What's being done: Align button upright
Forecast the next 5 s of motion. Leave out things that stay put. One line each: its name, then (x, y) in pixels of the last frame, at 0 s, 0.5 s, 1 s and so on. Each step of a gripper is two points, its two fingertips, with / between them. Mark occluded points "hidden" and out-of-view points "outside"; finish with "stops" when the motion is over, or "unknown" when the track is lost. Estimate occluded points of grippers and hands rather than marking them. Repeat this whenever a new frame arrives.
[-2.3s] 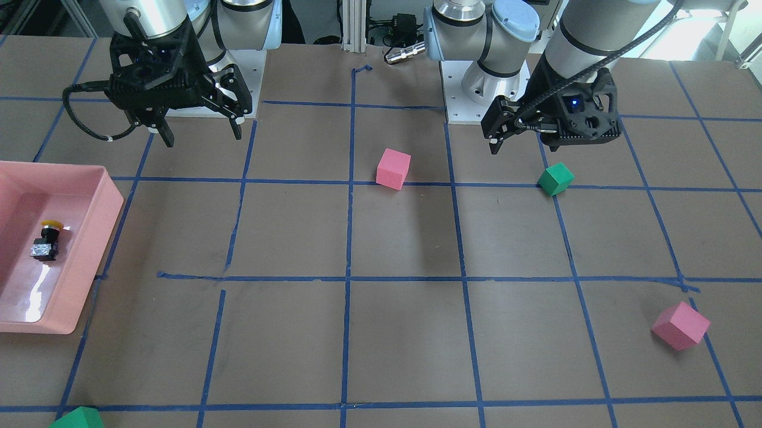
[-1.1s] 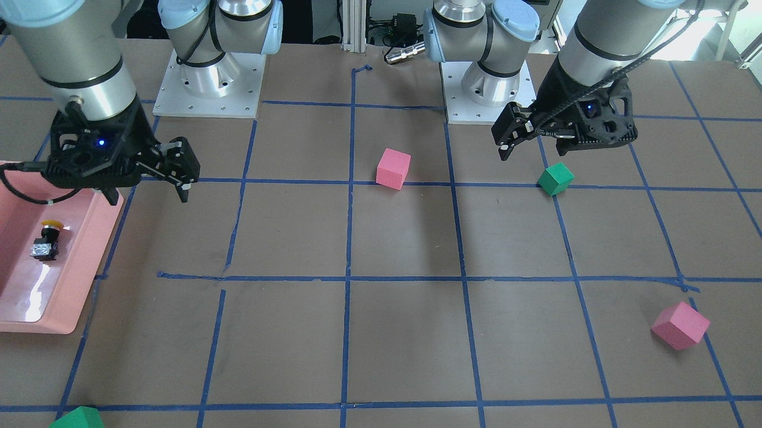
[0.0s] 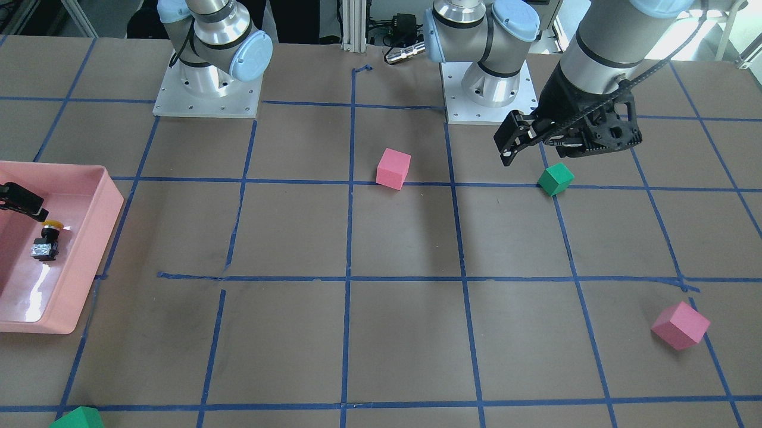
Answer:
robot's right gripper: (43, 218)/outside (44, 225)/outside (61, 232)/(18, 225) (59, 234)/(15, 227) (61, 242)/(15, 241) (67, 244)/(21, 249) (75, 239)/(30, 246) (78, 237)/(33, 244) (73, 239)/(27, 245) stops

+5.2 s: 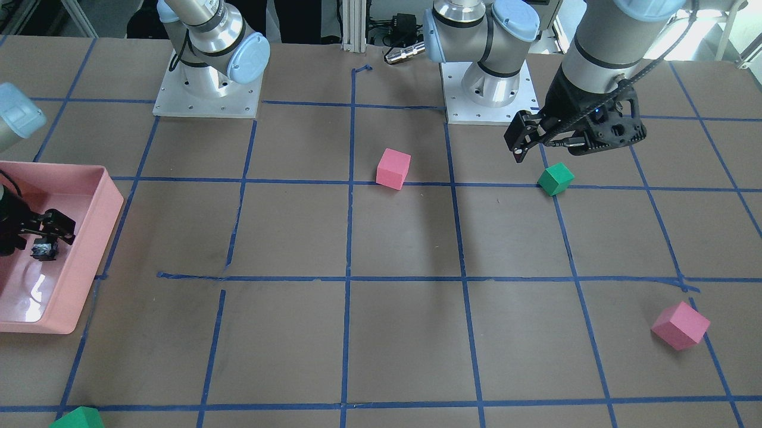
yellow-capped black push button: (46, 241) (46, 241) (47, 241) (52, 244) (49, 247) (46, 250) (75, 256) (226, 270) hidden hidden hidden
robot's left gripper: (570, 147)/(519, 158) (568, 148)/(518, 159) (569, 148)/(518, 159) (569, 148)/(518, 159) (568, 148)/(518, 159) (568, 148)/(517, 159) (570, 146)/(519, 157) (570, 145)/(518, 157) (568, 156)/(514, 158) (549, 163)/(496, 155) (543, 161)/(491, 158)
robot's right gripper: (72, 241)/(26, 246) (72, 240)/(28, 243) (71, 241)/(32, 244) (65, 243)/(46, 244) (56, 243)/(36, 244) (23, 244)/(0, 245) (86, 253)/(62, 252) (237, 264)/(214, 263) (333, 257)/(314, 260) (368, 252)/(350, 257) (370, 263)/(353, 269)

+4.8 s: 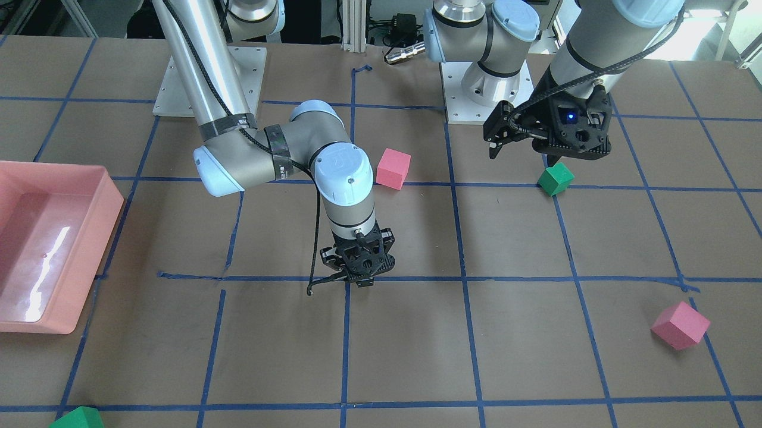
robot's left gripper: (546, 162)/(493, 156) (538, 160)/(487, 159) (548, 156)/(497, 157) (551, 152)/(499, 154) (517, 142)/(469, 142) (487, 144)/(443, 143) (449, 166)/(406, 164) (425, 181)/(384, 176) (407, 205)/(366, 198) (396, 225)/(356, 217) (389, 241)/(350, 233)
robot's right gripper: (370, 262)/(353, 268) (369, 263)/(351, 269) (367, 262)/(349, 268) (371, 255)/(341, 264) (336, 245)/(289, 255) (250, 178)/(193, 182) (239, 140)/(178, 145) (236, 137)/(172, 142) (234, 140)/(170, 145) stops

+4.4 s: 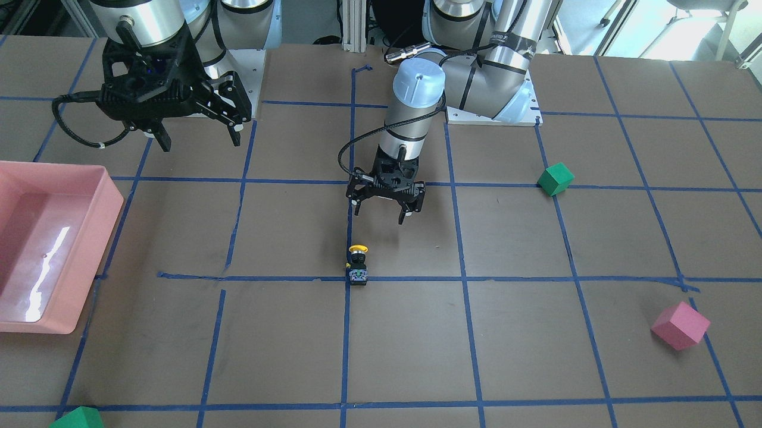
yellow-capped black push button: (357, 265) (357, 265) (357, 265) (357, 265) (358, 262) (359, 257) (357, 242) (352, 230) (348, 225) (348, 230) (352, 238)
robot's left gripper: (398, 222)/(358, 214) (391, 238)/(351, 230) (383, 252)/(343, 244) (377, 260)/(339, 252) (365, 255)/(348, 252) (364, 248)/(346, 246) (360, 227)/(343, 231) (346, 214)/(333, 224) (344, 213)/(334, 225) (341, 217)/(332, 230) (347, 225)/(339, 239)

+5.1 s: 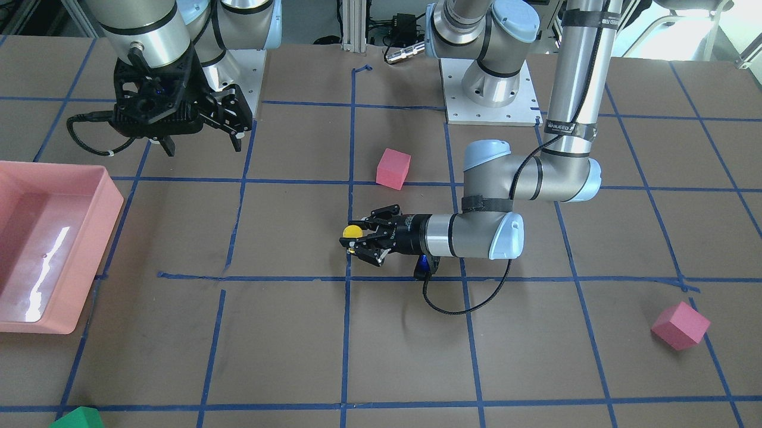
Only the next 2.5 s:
robot's left gripper: (348, 226)/(341, 240) (365, 227)/(355, 258) (403, 247)/(389, 284) (490, 250)/(458, 271) (574, 193)/(523, 204) (581, 161)/(527, 170)

